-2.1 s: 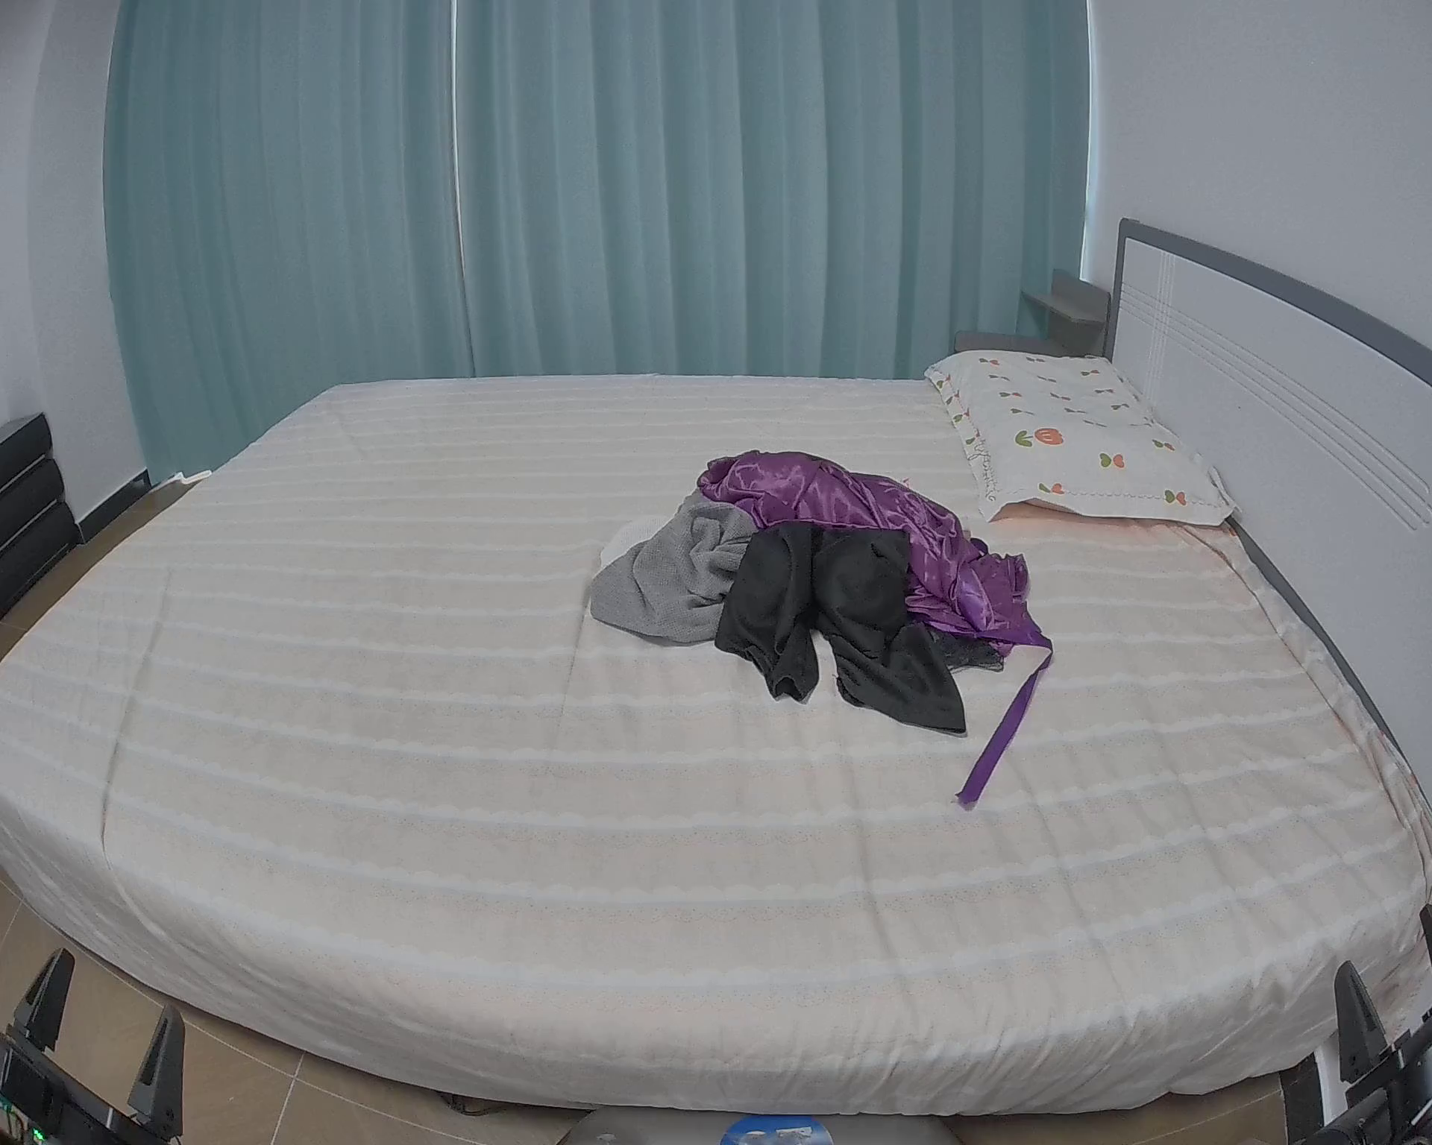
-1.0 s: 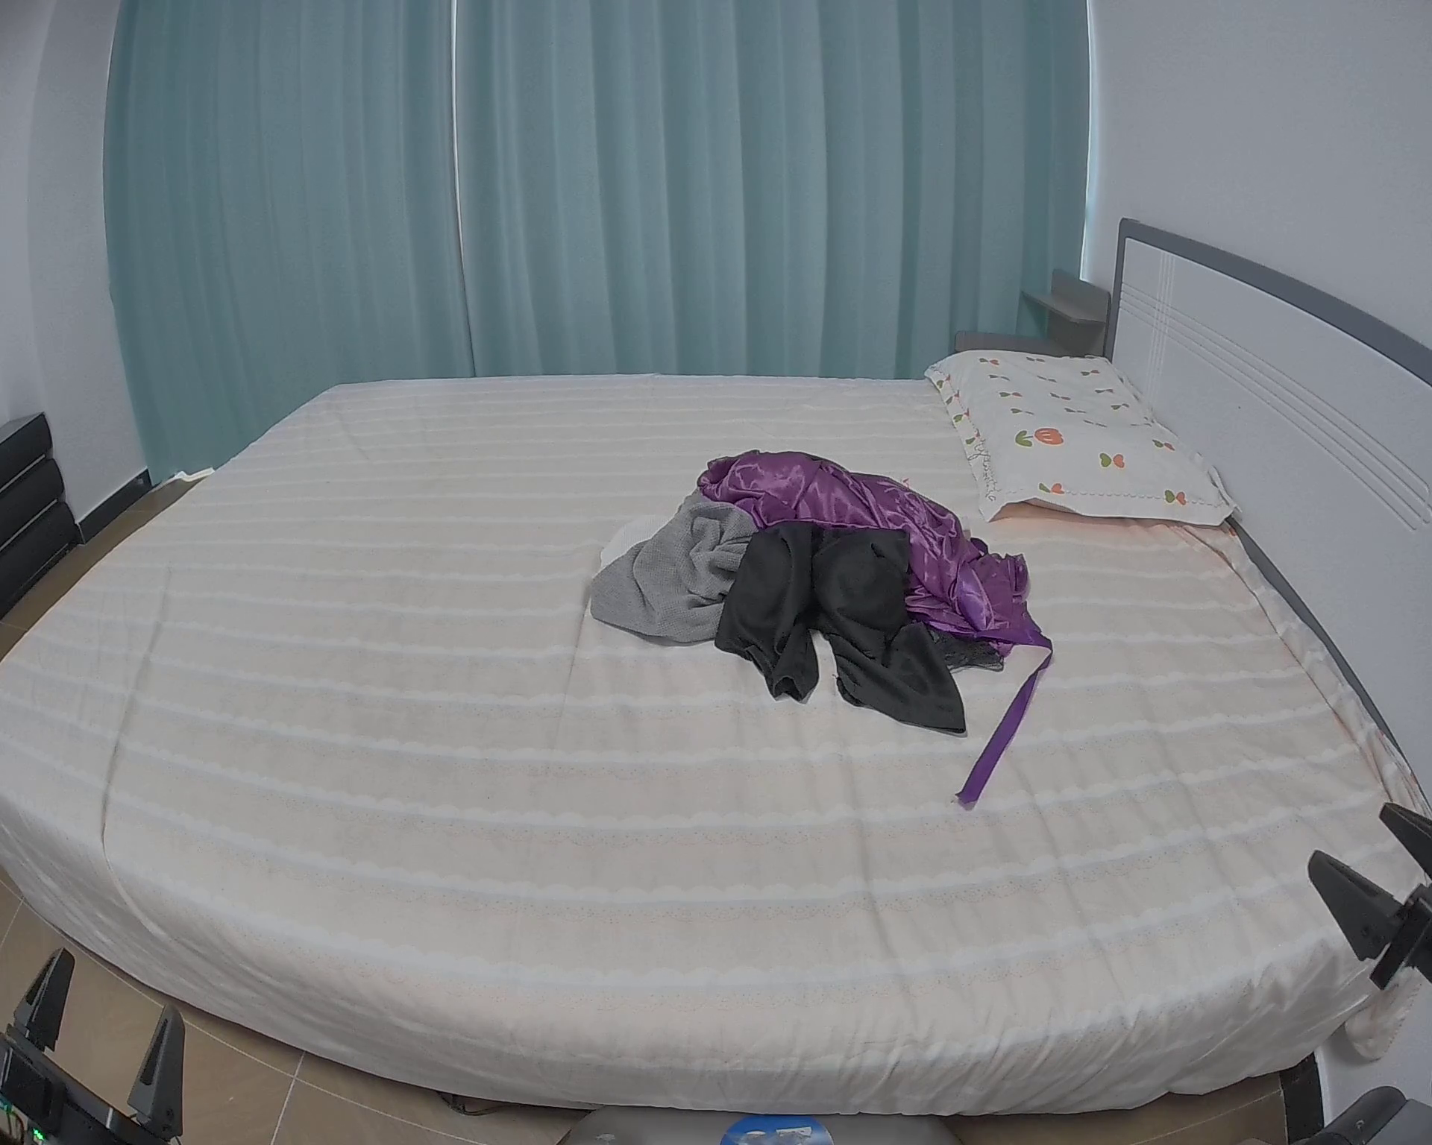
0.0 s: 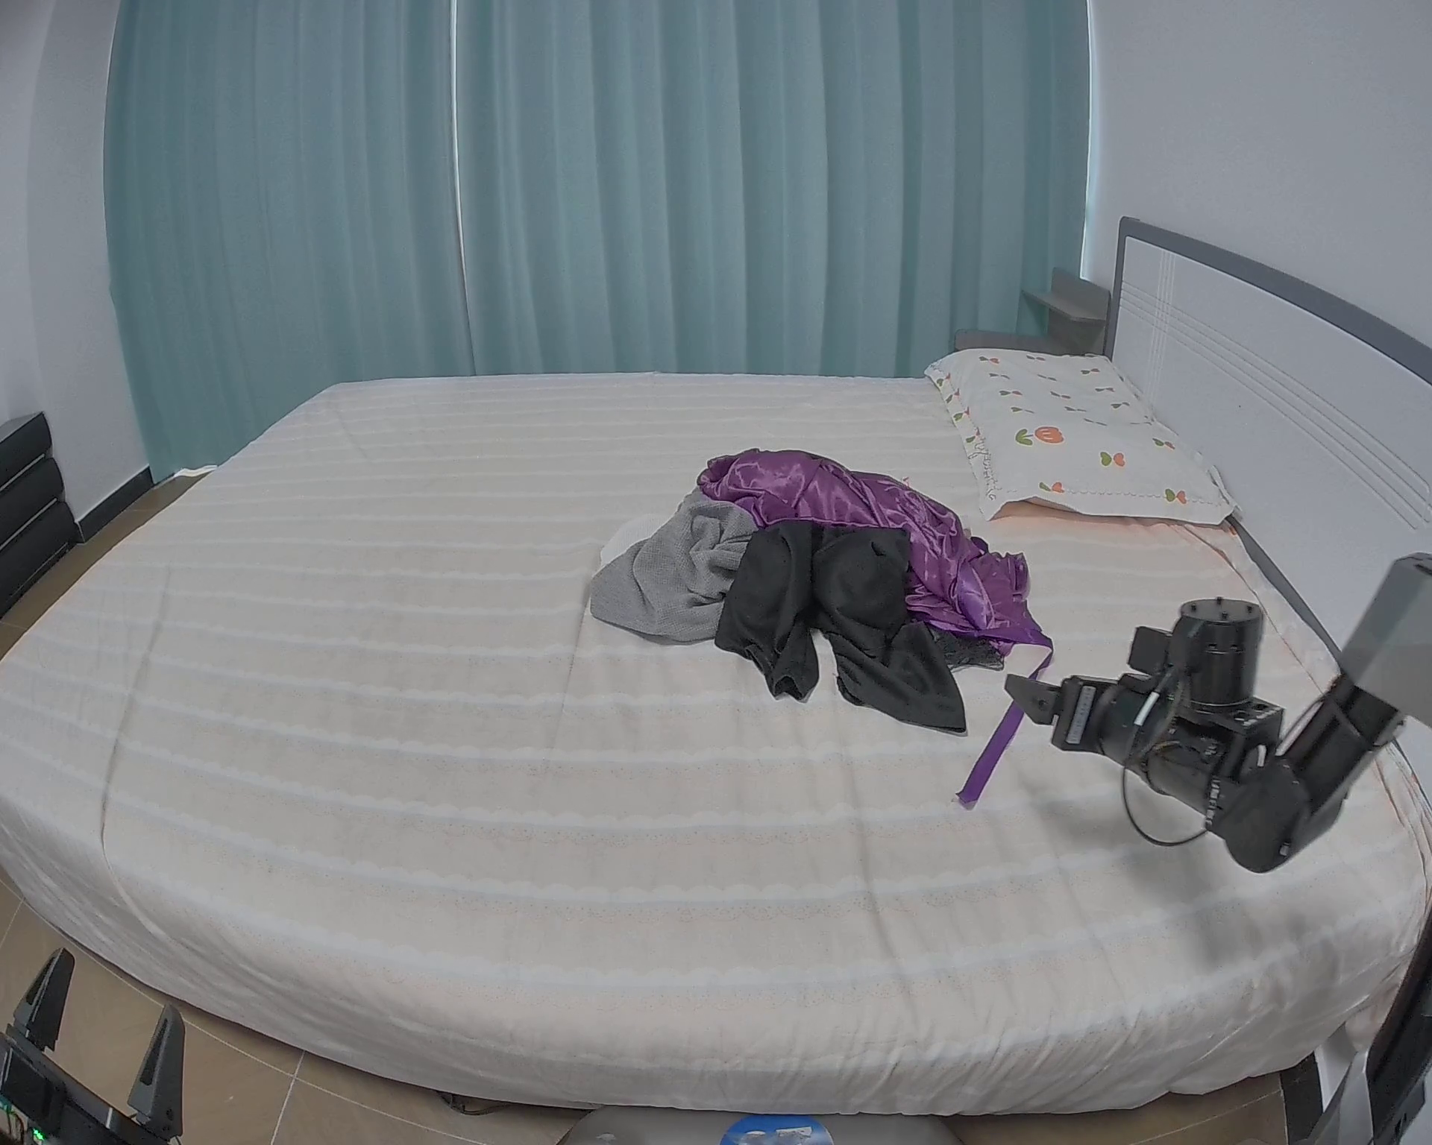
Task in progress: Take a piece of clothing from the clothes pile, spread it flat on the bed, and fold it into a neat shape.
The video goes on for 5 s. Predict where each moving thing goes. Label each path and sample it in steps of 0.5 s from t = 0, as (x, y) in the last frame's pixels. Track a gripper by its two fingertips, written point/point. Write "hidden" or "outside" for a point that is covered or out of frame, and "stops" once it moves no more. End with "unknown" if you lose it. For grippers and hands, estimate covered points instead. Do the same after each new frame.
black T-shirt: (841, 608) (841, 608) (841, 608) (840, 607) (844, 619) (859, 649) (879, 675) (898, 692) (905, 690) (910, 683) (909, 671)
robot's left gripper: (69, 953)/(170, 1008) (69, 953)/(170, 1008) (68, 953)/(170, 1008) (69, 953)/(170, 1008) (69, 953)/(170, 1008) (68, 953)/(170, 1008) (67, 950)/(172, 1010) (23, 888)/(105, 941) (178, 819)/(271, 866) (401, 786)/(512, 796) (643, 754)/(758, 754)
robot's right gripper: (1010, 681)/(1095, 692) (923, 672)/(1000, 692) (889, 680)/(963, 702) (911, 689)/(916, 691) (926, 691)/(931, 694) (929, 643)/(935, 647) (944, 581)/(949, 587) (970, 544)/(975, 550) (988, 503)/(993, 509) (994, 503)/(998, 508) (974, 475)/(978, 481)

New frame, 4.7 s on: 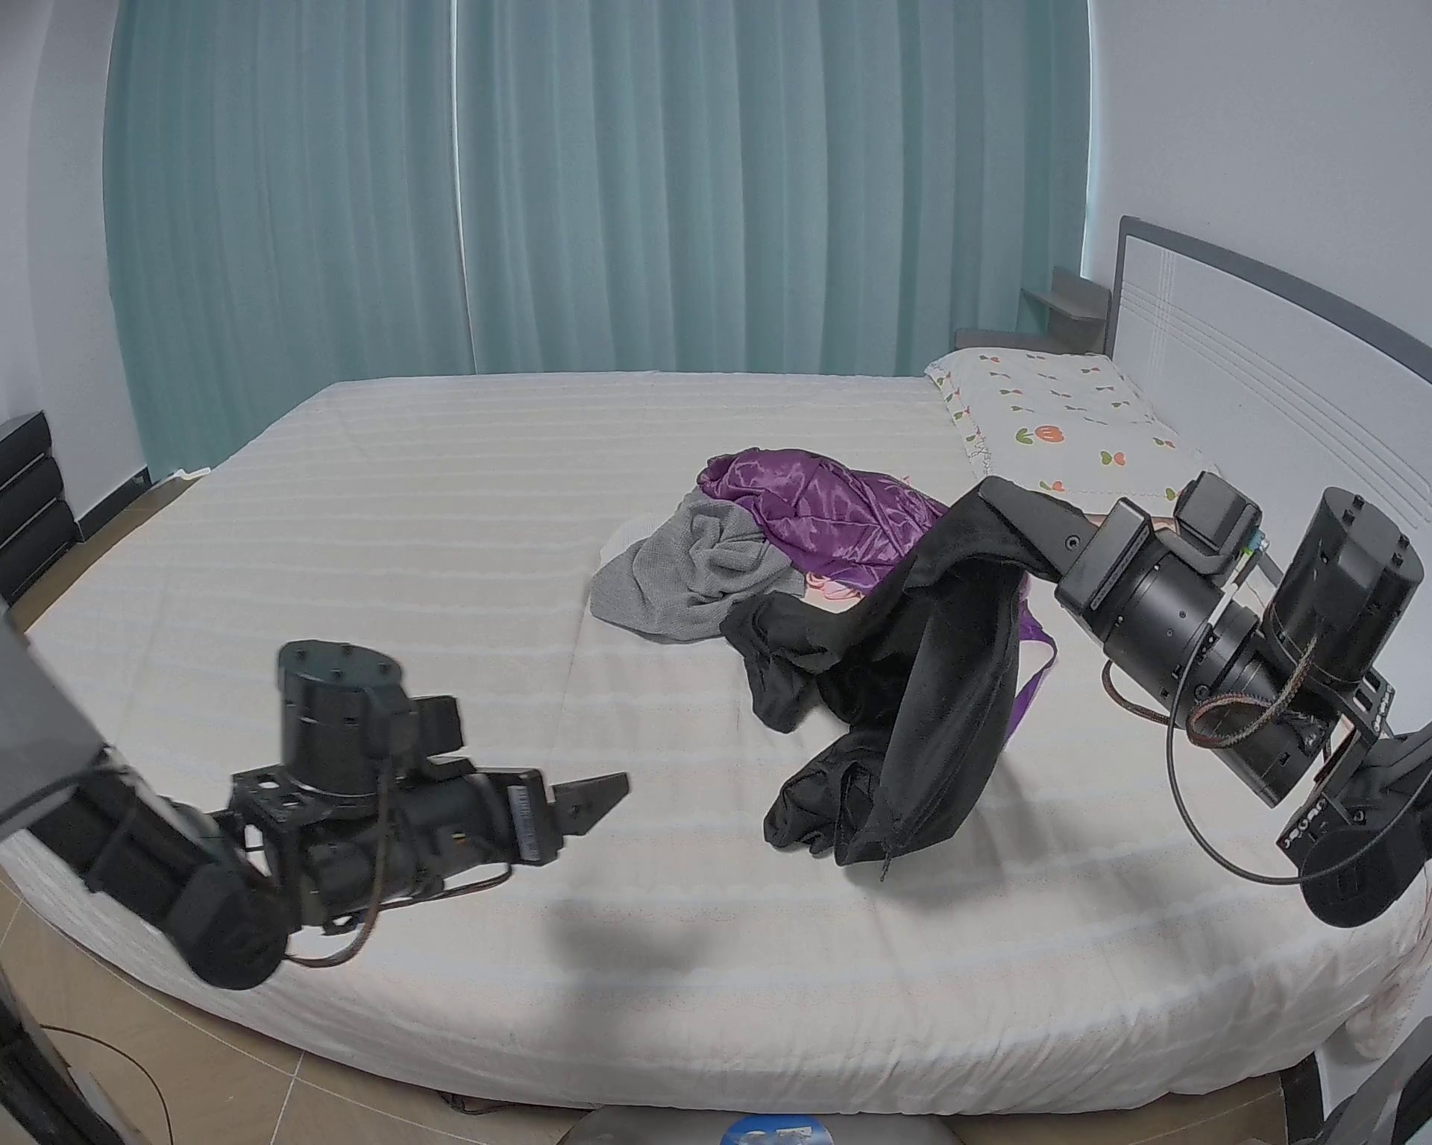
black T-shirt: (911, 680) (908, 665) (909, 653) (921, 652) (933, 651) (927, 650) (892, 661) (842, 724) (792, 787) (786, 776) (783, 766)
robot's left gripper: (512, 776)/(626, 777) (688, 740)/(804, 740) (729, 684)/(837, 678) (682, 630)/(781, 613) (644, 619)/(663, 614) (639, 631)/(646, 629) (549, 560)/(556, 555) (503, 599)/(510, 594) (530, 751)/(538, 748) (526, 791)/(532, 787) (523, 775)/(529, 771)
robot's right gripper: (991, 490)/(996, 495) (967, 472)/(971, 478) (959, 452)/(963, 458) (1032, 380)/(1035, 387) (1089, 374)/(1092, 381) (1069, 453)/(1073, 459) (1105, 404)/(1110, 410) (1067, 545)/(1071, 549) (1026, 685)/(1032, 689) (1022, 742)/(1027, 746) (1025, 739)/(1030, 742)

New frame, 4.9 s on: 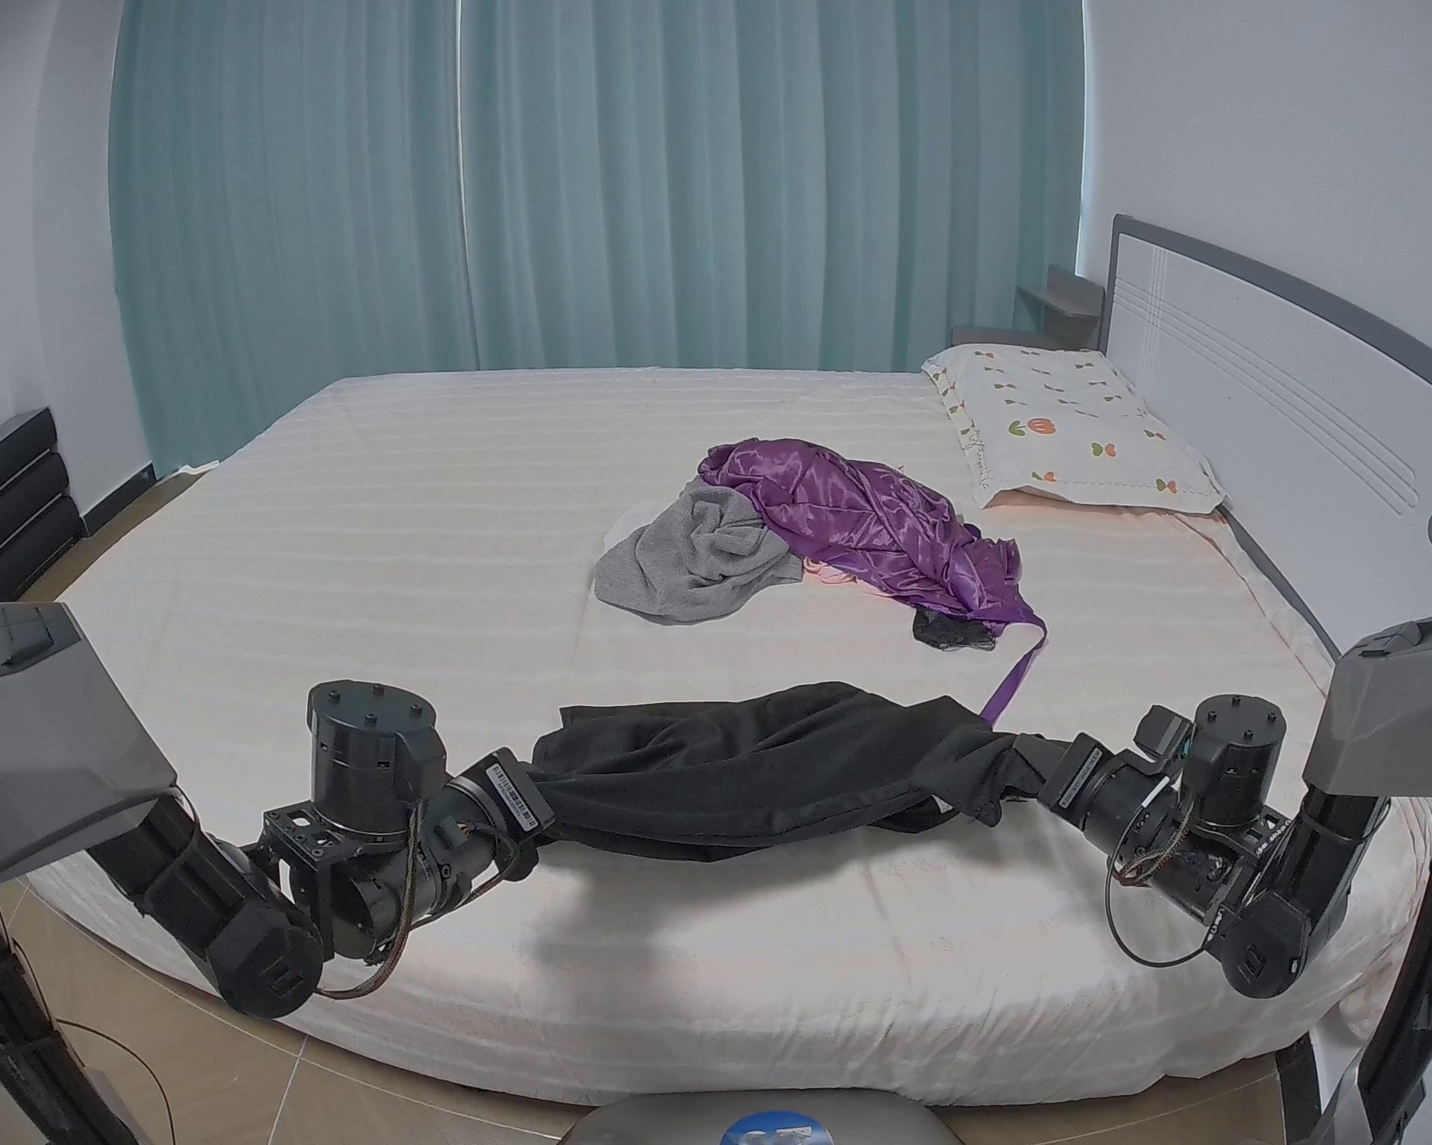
black T-shirt: (781, 767) (793, 760) (807, 761) (820, 773) (828, 778) (832, 778) (841, 773) (856, 763) (870, 754) (844, 691) (822, 655)
robot's left gripper: (525, 780)/(531, 776) (515, 762)/(521, 758) (506, 729)/(512, 724) (501, 718)/(507, 713) (501, 722)/(507, 717) (501, 724)/(507, 719) (491, 743)/(498, 738) (495, 752)/(500, 747) (466, 699)/(472, 695) (449, 524)/(456, 518) (517, 477)/(524, 472)
robot's right gripper: (1022, 743)/(1027, 746) (1027, 720)/(1032, 724) (1036, 691)/(1040, 696) (1038, 681)/(1042, 686) (1041, 678)/(1045, 683) (1042, 675)/(1046, 680) (1044, 676)/(1048, 682) (1059, 704)/(1064, 709) (1156, 621)/(1159, 627) (1191, 418)/(1194, 425) (1120, 412)/(1125, 418)

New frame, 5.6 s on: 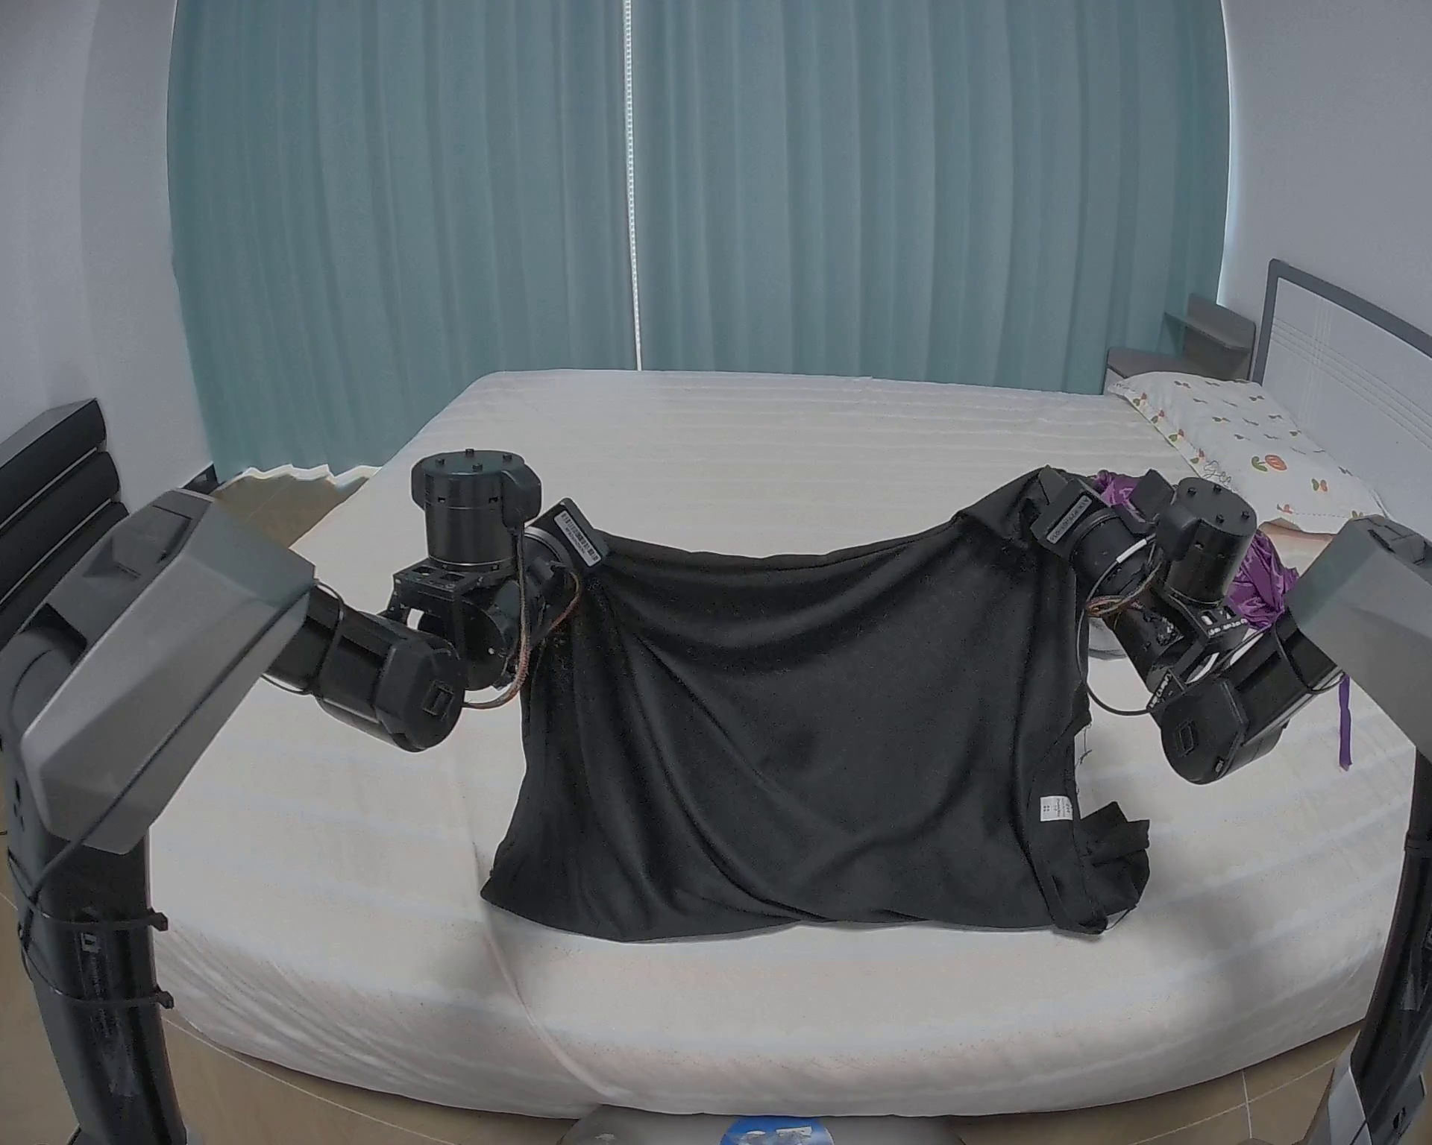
black T-shirt: (814, 736) (814, 778) (810, 774) (808, 796) (808, 796) (808, 796) (805, 763) (791, 753) (769, 759) stops
robot's left gripper: (560, 536)/(566, 532) (569, 624)/(601, 600) (512, 650)/(580, 593) (500, 709)/(569, 658) (461, 755)/(530, 696) (452, 836)/(523, 767) (466, 869)/(532, 793) (469, 865)/(535, 788) (457, 870)/(525, 797) (456, 857)/(497, 812) (444, 818)/(448, 814)
robot's right gripper: (1048, 480)/(1054, 485) (981, 541)/(1035, 573) (1015, 530)/(1076, 576) (1002, 621)/(1061, 663) (1038, 638)/(1087, 696) (1061, 738)/(1100, 804) (1069, 771)/(1103, 845) stops

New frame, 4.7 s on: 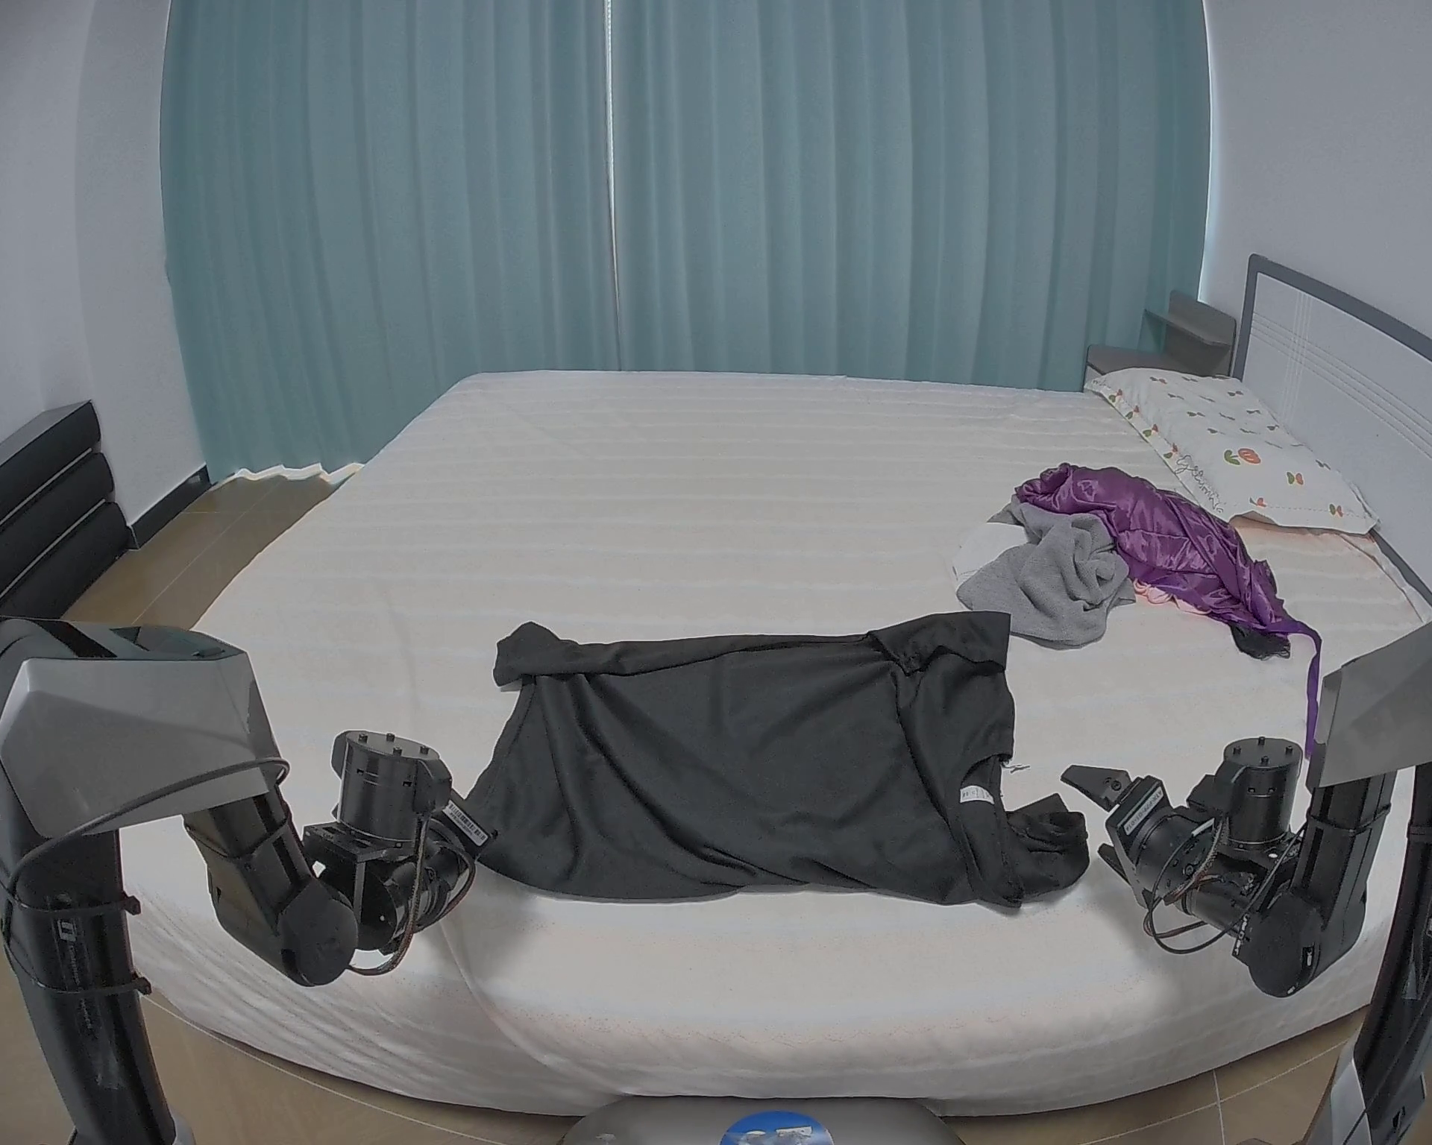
black T-shirt: (765, 763) (761, 758) (758, 757) (755, 756) (754, 757) (754, 758) (758, 757) (766, 753) (775, 750) stops
robot's left gripper: (461, 834)/(465, 829) (430, 804)/(434, 800) (415, 791)/(420, 787) (398, 782)/(402, 778) (398, 784)/(402, 780) (402, 791)/(407, 787) (405, 796)/(409, 792) (407, 802)/(411, 798) (414, 796)/(418, 792) stops
robot's right gripper: (1069, 776)/(1104, 849) (1067, 780)/(1107, 848) (1008, 771)/(1069, 817) (1002, 693)/(1070, 737) (990, 681)/(1057, 727) (942, 742)/(1008, 786) (951, 757)/(1009, 801) (1015, 723)/(1018, 726) (1046, 598)/(1048, 601) (1035, 574)/(1055, 591) (1023, 653)/(1079, 697)

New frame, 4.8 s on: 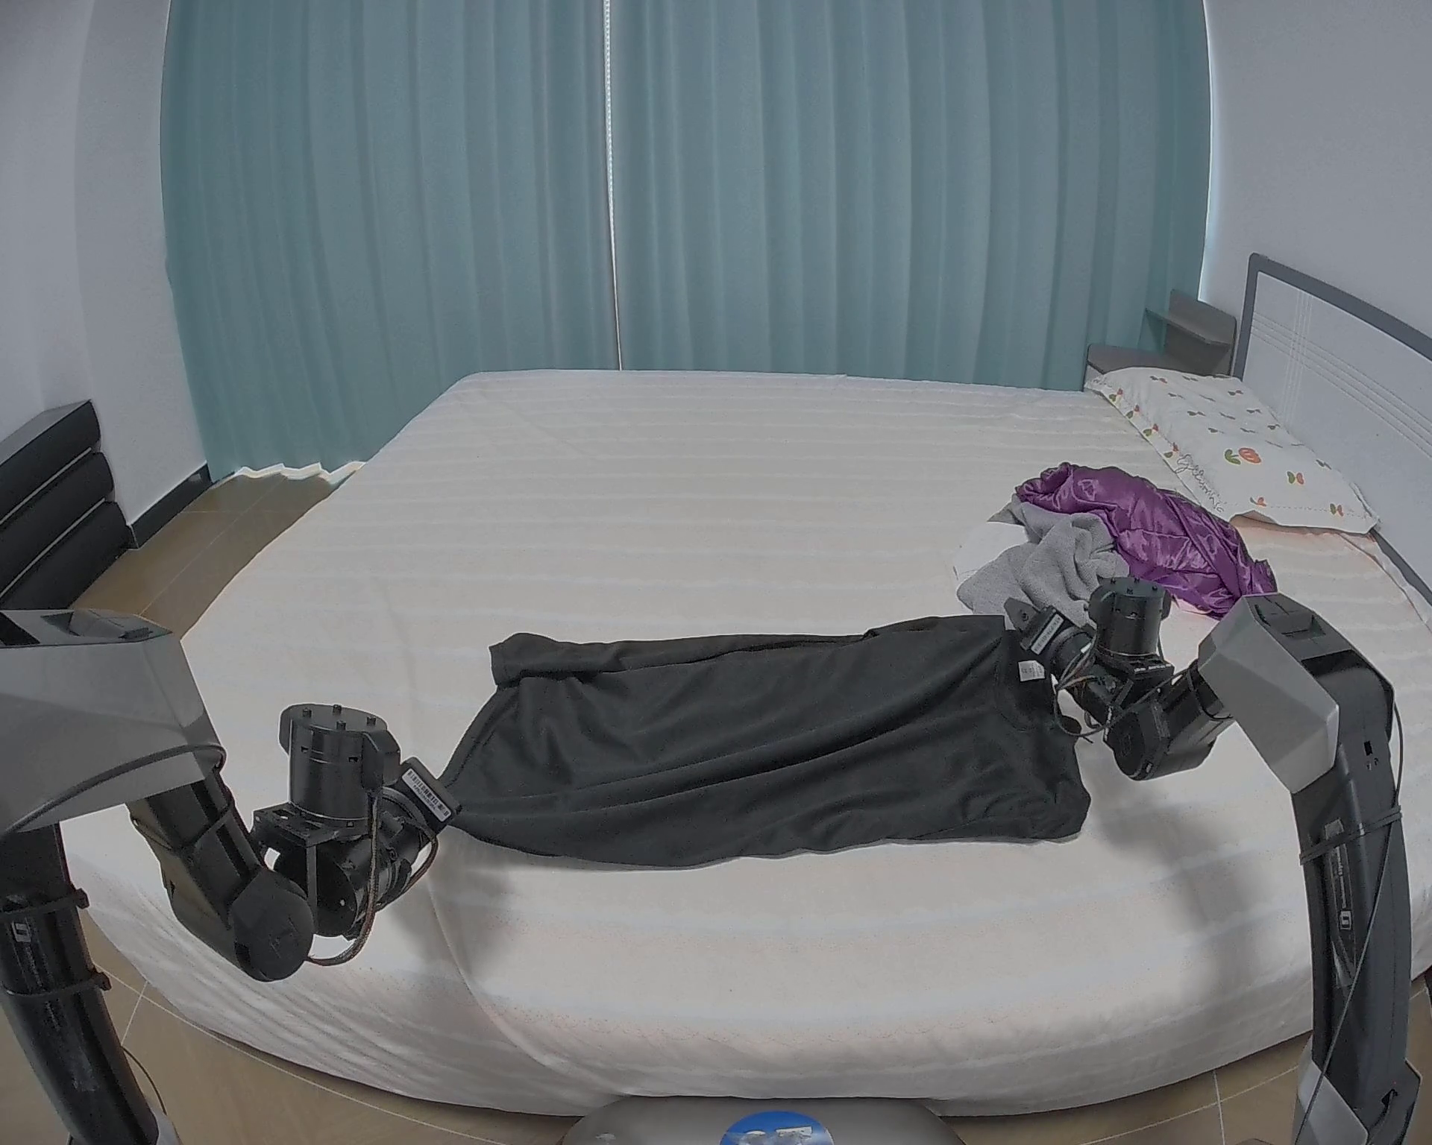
robot's right gripper: (1016, 610)/(1072, 655) (1039, 720)/(1094, 764) (1064, 772)/(1079, 783) (1059, 687)/(1062, 689) (1036, 602)/(1041, 606) (1003, 629)/(1061, 674) (1010, 720)/(1063, 772) (979, 737)/(1030, 790) (999, 772)/(1003, 775) (1049, 779)/(1052, 783) (1102, 816)/(1105, 820)

